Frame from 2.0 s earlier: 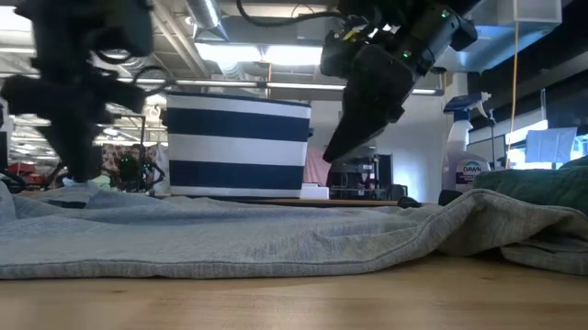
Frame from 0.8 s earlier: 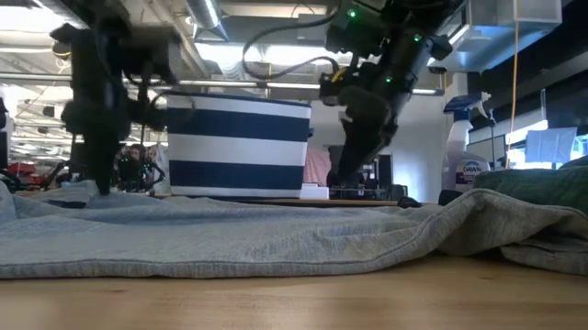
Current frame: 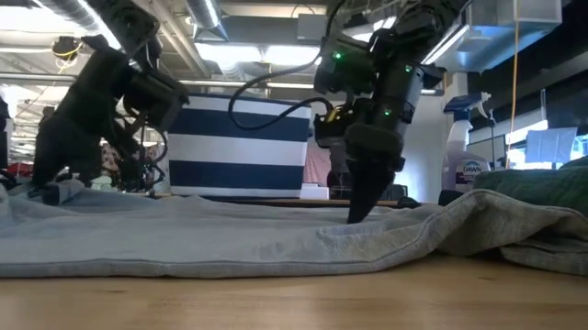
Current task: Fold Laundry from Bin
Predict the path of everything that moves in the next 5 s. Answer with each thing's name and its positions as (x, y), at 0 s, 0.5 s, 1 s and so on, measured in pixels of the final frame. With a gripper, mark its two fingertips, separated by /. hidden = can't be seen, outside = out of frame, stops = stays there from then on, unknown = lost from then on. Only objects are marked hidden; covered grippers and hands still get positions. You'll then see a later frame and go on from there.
gray garment: (289, 234) (283, 229) (281, 229) (281, 229) (281, 229) (281, 229) (281, 229) (280, 229) (275, 227) (254, 217) (233, 206)
robot's left gripper: (29, 184)/(29, 184) (35, 149)/(35, 149) outside outside outside outside outside outside outside outside outside
robot's right gripper: (357, 233)/(357, 233) (389, 230)/(389, 230) (372, 197)/(372, 197) (353, 190)/(354, 190) (349, 188)/(349, 188) (349, 188)/(349, 188) (348, 187)/(348, 187) (343, 183)/(343, 183) (358, 136)/(357, 136) (443, 163)/(436, 163) (508, 205)/(441, 203)

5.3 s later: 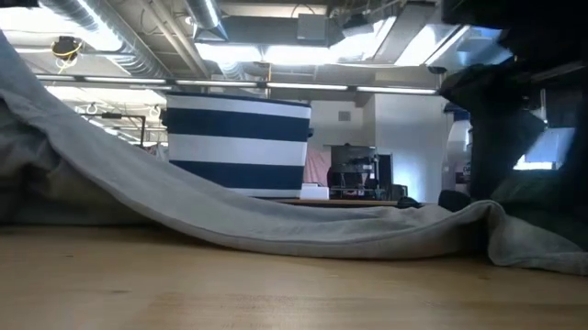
gray garment: (220, 200) (220, 200) (219, 200) (219, 200) (219, 200) (220, 200) (225, 198) (233, 192) (228, 189) (202, 184) (202, 184)
robot's right gripper: (555, 214)/(477, 200) outside/(501, 258) (577, 192)/(497, 182) outside/(539, 238) (581, 272)/(528, 252) outside/(536, 276) (566, 283)/(560, 281) (481, 175)/(481, 175) (438, 153)/(438, 153) (356, 123)/(356, 123) (364, 133)/(364, 133)

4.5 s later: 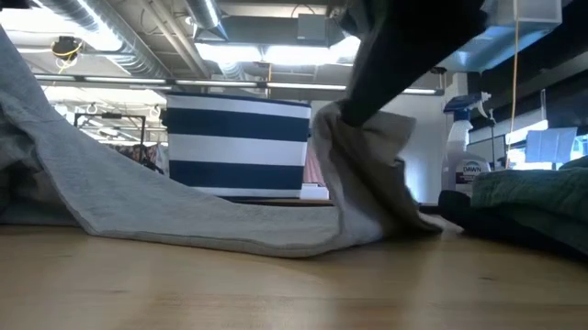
gray garment: (202, 184) (202, 184) (216, 172) (249, 170) (241, 162) (221, 157) (213, 164) (208, 174) (202, 183) (199, 185) (177, 186)
robot's left gripper: outside outside outside outside outside (114, 42)/(114, 42) (134, 71)/(134, 71) (125, 98)/(125, 98) (126, 128)/(126, 128) (130, 125)/(128, 132) (158, 110)/(158, 119)
robot's right gripper: (356, 123)/(356, 123) (364, 133)/(364, 133) (378, 92)/(378, 92) (412, 59)/(412, 59) (420, 37)/(420, 37) (422, 68)/(422, 68) (417, 107)/(417, 107) (399, 158)/(399, 158) (398, 174)/(399, 174) (398, 176)/(406, 173) (399, 146)/(409, 144)

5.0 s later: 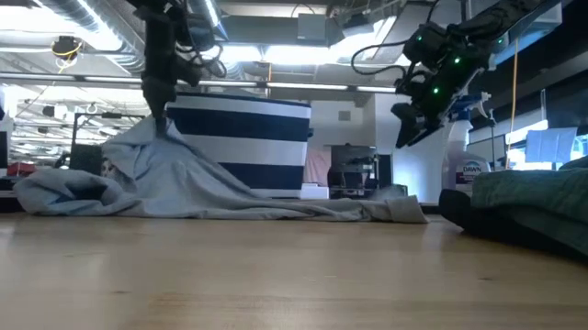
gray garment: (176, 185) (179, 190) (195, 203) (198, 204) (198, 204) (198, 204) (199, 204) (190, 202) (181, 201) (179, 203) (188, 210)
robot's left gripper: (157, 110)/(157, 119) (161, 115)/(160, 124) (165, 128)/(163, 133) (131, 128)/(129, 134) (96, 164)/(94, 173) (96, 175)/(94, 183) (98, 188)/(99, 191) (68, 143)/(68, 143) outside outside (55, 119)/(59, 119)
robot's right gripper: (398, 147)/(408, 145) (392, 140)/(401, 139) (380, 134)/(388, 134) (362, 112)/(366, 114) (343, 127)/(345, 131) (320, 167)/(322, 170) (302, 200)/(306, 202) (339, 237)/(339, 236) (371, 245)/(366, 243) stops

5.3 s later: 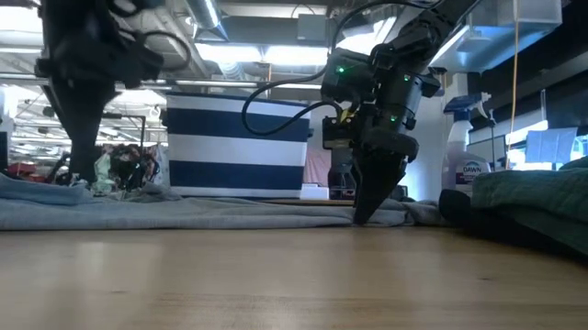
gray garment: (188, 210) (188, 210) (188, 210) (185, 208) (181, 205) (179, 204) (187, 208) (192, 209) (195, 209) (199, 209) (200, 210)
robot's left gripper: (79, 148)/(84, 151) (85, 164)/(92, 170) (52, 181)/(68, 193) (62, 181)/(66, 184) (16, 138)/(16, 138) (35, 137)/(36, 139) (82, 137)/(87, 144) (162, 137)/(167, 138) (93, 199)/(94, 205) (16, 214)/(15, 225) (77, 155)/(80, 160)
robot's right gripper: (372, 245)/(368, 244) (367, 244)/(363, 243) (366, 244)/(361, 242) (365, 243)/(360, 242) (365, 243)/(360, 242) (365, 243)/(361, 243) (366, 236)/(362, 235) (405, 181)/(401, 179) (460, 213)/(454, 207) (496, 223)/(491, 215) (460, 178)/(459, 174)

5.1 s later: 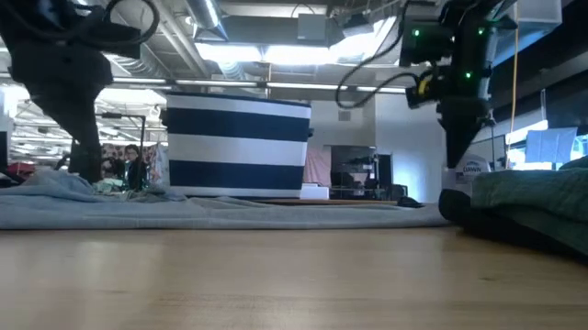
gray garment: (200, 210) (200, 210) (200, 210) (200, 210) (200, 210) (200, 210) (177, 193) (158, 177) (155, 174) stops
robot's left gripper: (88, 146)/(92, 151) (29, 162)/(28, 168) outside outside outside outside outside (85, 87)/(85, 87) (71, 89)/(71, 89) (68, 89)/(68, 89) (77, 90)/(77, 90)
robot's right gripper: (452, 169)/(452, 166) (419, 185)/(422, 182) (389, 182)/(391, 182) (361, 163)/(362, 165) (361, 163)/(362, 164) (351, 156)/(353, 158) (313, 103)/(313, 109) (273, 54)/(275, 67) (134, 65)/(154, 76) (81, 49)/(130, 69) (76, 104)/(119, 106)

